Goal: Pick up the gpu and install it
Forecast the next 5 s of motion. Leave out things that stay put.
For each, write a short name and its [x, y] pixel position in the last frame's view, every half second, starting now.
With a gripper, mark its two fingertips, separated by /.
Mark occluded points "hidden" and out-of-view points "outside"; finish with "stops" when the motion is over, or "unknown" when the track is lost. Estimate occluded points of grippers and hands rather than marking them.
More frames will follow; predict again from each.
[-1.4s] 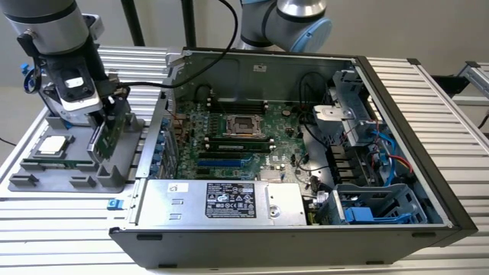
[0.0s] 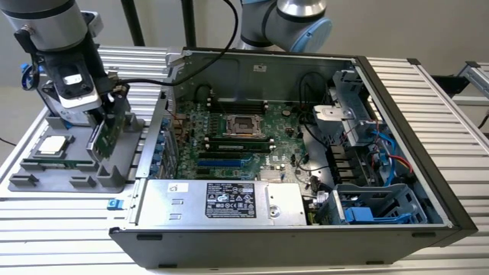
green graphics card: [109, 128] [108, 127] [108, 126] [107, 125] [106, 124] [106, 122] [105, 121] [104, 119] [104, 116] [103, 114] [102, 112]
gripper: [104, 124]/[104, 124] [104, 123]/[104, 123] [104, 123]/[104, 123] [103, 122]/[103, 122] [103, 121]/[103, 121] [102, 119]/[102, 119] [101, 117]/[101, 117] [100, 115]/[100, 115] [99, 113]/[99, 113] [98, 111]/[98, 111] [97, 109]/[97, 109]

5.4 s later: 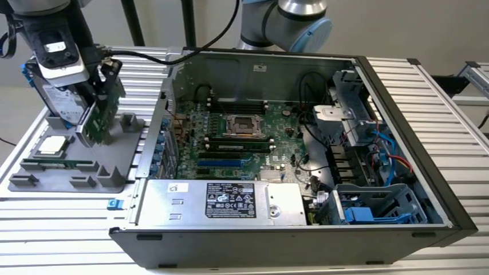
green graphics card: [101, 110] [99, 108] [98, 106] [97, 103] [96, 101] [95, 98] [94, 95] [92, 93] [91, 91] [91, 89] [89, 85]
gripper: [96, 107]/[96, 107] [95, 105]/[95, 105] [94, 102]/[94, 102] [93, 100]/[93, 100] [92, 97]/[92, 97] [90, 95]/[90, 95] [89, 92]/[89, 92] [88, 90]/[88, 90] [87, 87]/[87, 87] [86, 85]/[86, 85] [84, 81]/[84, 81]

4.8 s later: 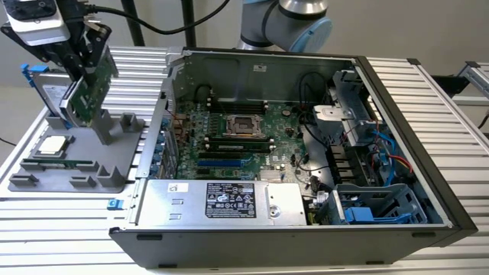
green graphics card: [89, 86] [88, 84] [87, 82] [86, 79] [85, 77] [84, 75] [83, 73] stops
gripper: [84, 82]/[84, 82] [83, 80]/[83, 80] [82, 77]/[82, 77] [81, 75]/[81, 75] [80, 73]/[80, 73] [79, 71]/[79, 71] [78, 69]/[78, 69] stops

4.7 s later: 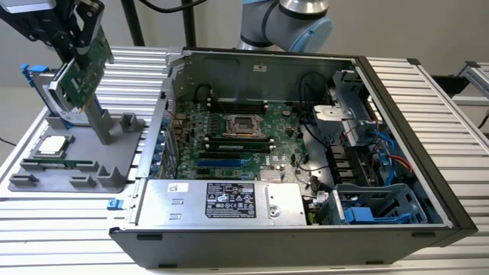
green graphics card: [82, 70] [83, 70] [85, 71] [87, 71] [89, 71] [89, 70] [89, 70] [91, 70] [93, 70] [96, 70] [99, 70]
gripper: [77, 65]/[77, 65] [80, 66]/[80, 66] [83, 66]/[83, 66] [85, 65]/[85, 65] [85, 65]/[85, 65] [84, 64]/[84, 64] [85, 63]/[85, 63] [86, 63]/[86, 63] [89, 63]/[89, 63] [92, 63]/[92, 63] [95, 63]/[95, 63]

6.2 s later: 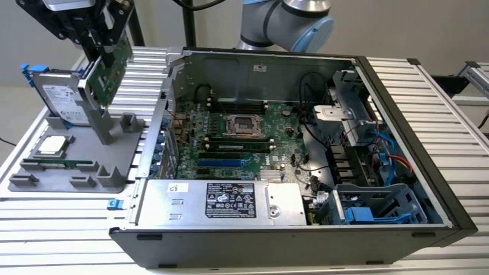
green graphics card: [106, 70] [109, 70] [113, 70] [116, 70] [120, 71] [123, 71] [127, 71] [131, 71] [135, 71] [139, 71] [142, 71]
gripper: [103, 64]/[103, 64] [107, 64]/[107, 64] [110, 64]/[110, 64] [113, 64]/[113, 64] [117, 64]/[117, 64] [121, 64]/[121, 64] [125, 64]/[125, 64] [129, 64]/[129, 64] [134, 65]/[134, 65] [138, 65]/[138, 65] [142, 65]/[142, 65]

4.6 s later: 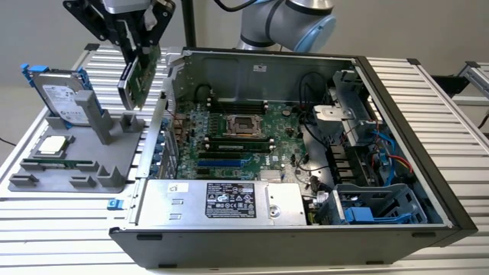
green graphics card: [140, 71] [143, 71] [146, 71] [149, 71] [152, 71] [155, 71] [158, 71] [161, 71] [165, 71] [168, 72] [171, 72]
gripper: [139, 65]/[139, 65] [142, 65]/[142, 65] [146, 65]/[146, 65] [150, 65]/[150, 65] [153, 65]/[153, 65] [155, 65]/[155, 65] [158, 65]/[158, 65] [161, 65]/[161, 65] [165, 65]/[165, 65] [169, 65]/[169, 65] [173, 65]/[173, 65]

